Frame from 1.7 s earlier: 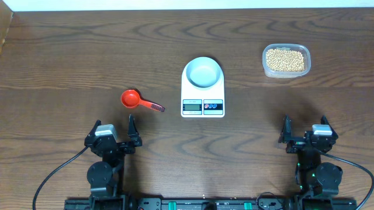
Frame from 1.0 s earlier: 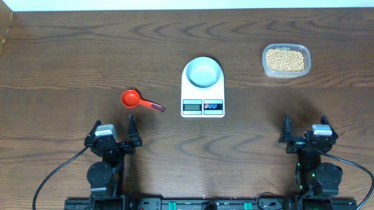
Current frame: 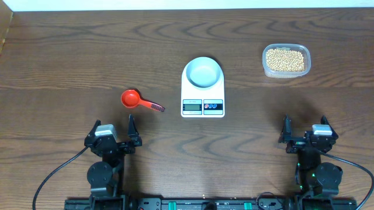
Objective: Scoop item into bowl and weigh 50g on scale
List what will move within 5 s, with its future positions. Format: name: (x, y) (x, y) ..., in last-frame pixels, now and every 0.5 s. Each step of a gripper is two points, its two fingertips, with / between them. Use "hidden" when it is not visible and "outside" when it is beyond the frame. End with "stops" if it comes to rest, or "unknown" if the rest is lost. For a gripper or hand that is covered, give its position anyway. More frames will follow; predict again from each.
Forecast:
robot's left gripper: (100, 120)/(131, 118) (95, 116)/(127, 113) (94, 116)/(126, 113) (95, 101)/(126, 97) (95, 92)/(127, 88) (97, 91)/(128, 88) (96, 88)/(127, 83) (91, 90)/(121, 80) (91, 94)/(116, 77) (92, 98)/(115, 79) (109, 108)/(123, 89)

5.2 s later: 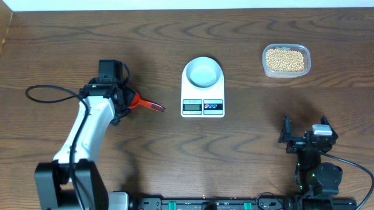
red measuring scoop: (139, 101) (139, 101) (139, 102) (138, 99) (134, 88) (131, 83) (131, 83) (131, 83) (134, 83) (136, 83) (142, 81)
robot's left gripper: (114, 113)/(125, 95) (125, 109)/(130, 99) (128, 106)/(129, 105) (128, 104)/(129, 103) (122, 91)/(122, 90) (119, 88)/(119, 87) (118, 88)/(118, 87) (118, 88)/(118, 87) (122, 88)/(122, 87) (124, 88)/(124, 87) (131, 87)/(131, 86)
robot's right gripper: (286, 116)/(320, 117) (286, 116)/(320, 117) (286, 116)/(320, 117) (286, 116)/(320, 117) (286, 116)/(320, 117) (287, 115)/(321, 116) (288, 112)/(323, 112) (284, 112)/(319, 110) (282, 109)/(311, 109) (273, 95)/(298, 95) (271, 85)/(291, 85)

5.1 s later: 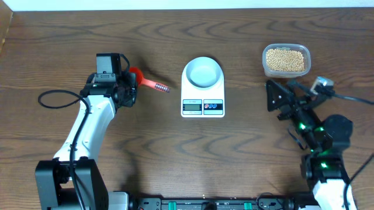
red measuring scoop: (144, 80) (147, 76) (166, 67) (186, 60) (199, 61) (206, 64) (207, 65) (207, 67) stops
robot's left gripper: (133, 84)/(133, 83) (137, 79)/(137, 78) (157, 67)/(157, 67) (178, 60)/(178, 59) (191, 63)/(191, 62) (199, 67)/(200, 66) (199, 68)/(200, 67) (200, 69)/(201, 68) stops
robot's right gripper: (267, 81)/(286, 80) (243, 73)/(256, 75) (223, 72)/(231, 71) (211, 80)/(219, 77) (210, 81)/(215, 79) (212, 80)/(214, 79) stops

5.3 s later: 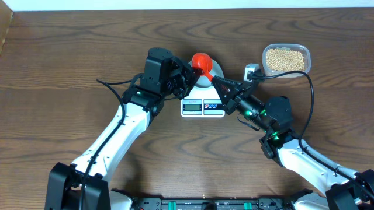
red measuring scoop: (207, 69) (207, 69) (225, 66) (242, 62) (255, 48) (263, 27) (272, 6) (270, 2) (266, 1) stops
robot's left gripper: (200, 71)/(200, 71) (200, 72)/(200, 71) (199, 74)/(201, 68) (198, 74)/(202, 68) (194, 79)/(201, 72) (179, 102)/(189, 91) (188, 99)/(189, 99) (200, 100)/(201, 100) (204, 105)/(205, 106) (208, 103)/(209, 104) (208, 104)/(208, 104)
robot's right gripper: (213, 79)/(213, 79) (213, 79)/(213, 79) (223, 75)/(223, 75) (239, 66)/(239, 66) (259, 61)/(259, 61) (268, 47)/(268, 47) (280, 13)/(280, 13) (273, 9)/(273, 9) (272, 9)/(272, 9) stops

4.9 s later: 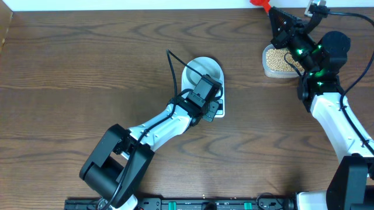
red measuring scoop: (265, 2) (265, 2) (263, 3) (261, 5) (266, 6) (272, 6) (273, 6) (273, 6) (272, 7) (271, 7) (269, 9)
robot's left gripper: (208, 103)/(209, 104) (208, 103)/(209, 104) (207, 104)/(208, 105) (206, 104)/(207, 105) (205, 94)/(206, 95) (205, 101)/(205, 101) (205, 102)/(206, 103) (206, 103)/(207, 103) (208, 105)/(209, 106) (208, 105)/(209, 106) (208, 109)/(208, 109)

